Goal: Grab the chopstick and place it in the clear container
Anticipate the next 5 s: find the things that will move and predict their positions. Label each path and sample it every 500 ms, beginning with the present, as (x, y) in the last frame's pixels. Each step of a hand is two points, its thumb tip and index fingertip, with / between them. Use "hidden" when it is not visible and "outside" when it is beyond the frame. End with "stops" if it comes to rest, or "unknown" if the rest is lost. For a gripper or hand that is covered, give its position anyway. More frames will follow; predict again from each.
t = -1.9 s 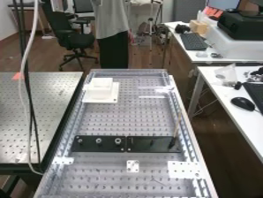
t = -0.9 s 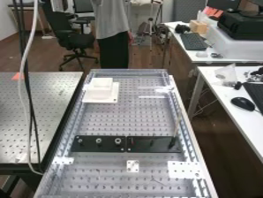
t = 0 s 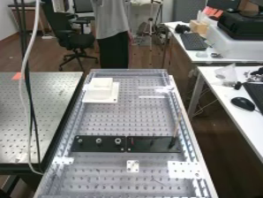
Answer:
five-fingered robot hand: outside outside outside outside outside (138, 8)/(159, 5) (133, 26)/(156, 26) (129, 53)/(153, 58) (135, 77)/(162, 88) (146, 95)/(176, 107) (160, 109)/(189, 119)
gloved human hand: outside outside outside outside outside outside (140, 10)/(143, 16) (143, 14)/(147, 21) (148, 20)/(153, 26) (154, 24)/(159, 31) (157, 28)/(163, 34)

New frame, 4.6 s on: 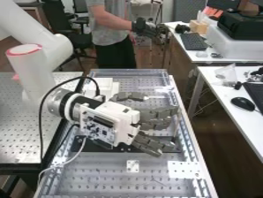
five-fingered robot hand: (149, 98)/(179, 109) (163, 111)/(191, 121) (172, 120)/(192, 124) (171, 114)/(190, 119) (173, 114)/(190, 117) (175, 116)/(186, 119) (175, 117)/(183, 119) (175, 117)/(181, 118) (175, 118)/(180, 118) (177, 119)/(181, 118) (179, 120)/(187, 120)
gloved human hand: (155, 26)/(161, 32) (158, 28)/(164, 35) (159, 31)/(165, 37) (159, 30)/(165, 36) (160, 31)/(165, 37) (161, 32)/(165, 37) stops

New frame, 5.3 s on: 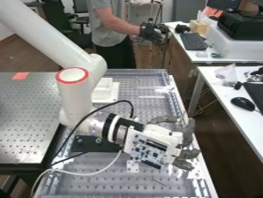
five-fingered robot hand: (180, 120)/(191, 120) (176, 120)/(187, 121) (176, 120)/(186, 121) (177, 121)/(186, 121) (178, 122)/(185, 122) (178, 124)/(182, 123) (179, 124)/(183, 123) (179, 123)/(185, 123) (180, 120)/(191, 122) (179, 119)/(188, 120) (176, 119)/(185, 119)

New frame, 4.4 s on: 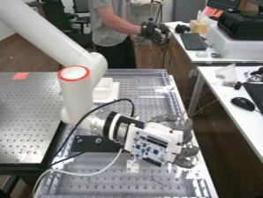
wooden chopstick: (179, 128) (178, 127) (177, 127) (177, 126) (178, 127) (181, 124) (184, 115) (180, 100) (168, 85) (159, 76) (152, 71)
five-fingered robot hand: (180, 119)/(189, 120) (177, 119)/(185, 119) (174, 120)/(182, 119) (174, 121)/(180, 119) (177, 122)/(183, 119) (181, 120)/(187, 116) (183, 111)/(190, 108) (179, 95)/(186, 92) (168, 79)/(176, 78) (159, 71)/(166, 71) (153, 66)/(160, 66)
gloved human hand: (161, 32)/(164, 38) (161, 32)/(164, 38) (161, 32)/(164, 37) (161, 32)/(164, 36) (163, 31)/(165, 34) (165, 28)/(168, 31) (165, 22)/(167, 25) (157, 11)/(160, 15) (151, 5)/(154, 9) (149, 4)/(152, 7) (147, 2)/(150, 6)
bare human hand: (134, 40)/(134, 44) (134, 40)/(134, 44) (134, 40)/(134, 44) (134, 40)/(134, 44) (135, 40)/(135, 44) (136, 40)/(135, 44) (137, 39)/(136, 44) (137, 39)/(137, 44) (141, 38)/(140, 44) (142, 37)/(141, 43) (141, 36)/(139, 41)

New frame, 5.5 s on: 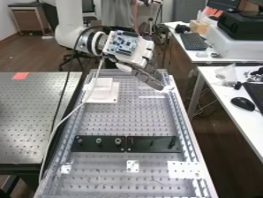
wooden chopstick: (146, 66) (144, 64) (143, 64) (145, 61) (147, 63) (147, 69) (147, 75) (150, 76) (150, 78) (151, 81) (150, 82)
five-fingered robot hand: (147, 60)/(153, 61) (145, 56)/(150, 57) (145, 55)/(150, 56) (147, 54)/(153, 55) (150, 56)/(155, 58) (150, 62)/(156, 64) (152, 69)/(157, 71) (155, 70)/(161, 72) (157, 72)/(162, 74) (157, 76)/(162, 78) (157, 77)/(163, 80)
gloved human hand: (146, 1)/(148, 5) (148, 2)/(150, 5) (150, 4)/(153, 8) (150, 7)/(153, 11) (149, 8)/(152, 12) (149, 11)/(152, 15) (150, 13)/(153, 17) (153, 12)/(155, 16) (153, 14)/(156, 17) (153, 16)/(155, 20) (153, 16)/(156, 20)

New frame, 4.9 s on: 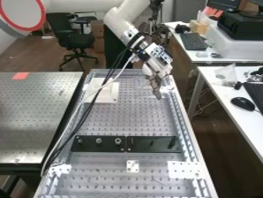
wooden chopstick: (150, 82) (150, 82) (150, 84) (150, 87) stops
five-fingered robot hand: (157, 77)/(163, 79) (157, 77)/(164, 80) (159, 74)/(168, 77) (160, 71)/(172, 74) (161, 62)/(176, 67) (161, 48)/(180, 53) (164, 37)/(185, 39) (161, 33)/(183, 37) (152, 35)/(171, 39) (148, 38)/(168, 43) (153, 31)/(175, 31)
gloved human hand: (153, 16)/(156, 20) (153, 16)/(157, 20) (152, 12)/(156, 16) (152, 8)/(156, 12) (150, 4)/(155, 8) (148, 1)/(154, 5) outside outside outside outside outside

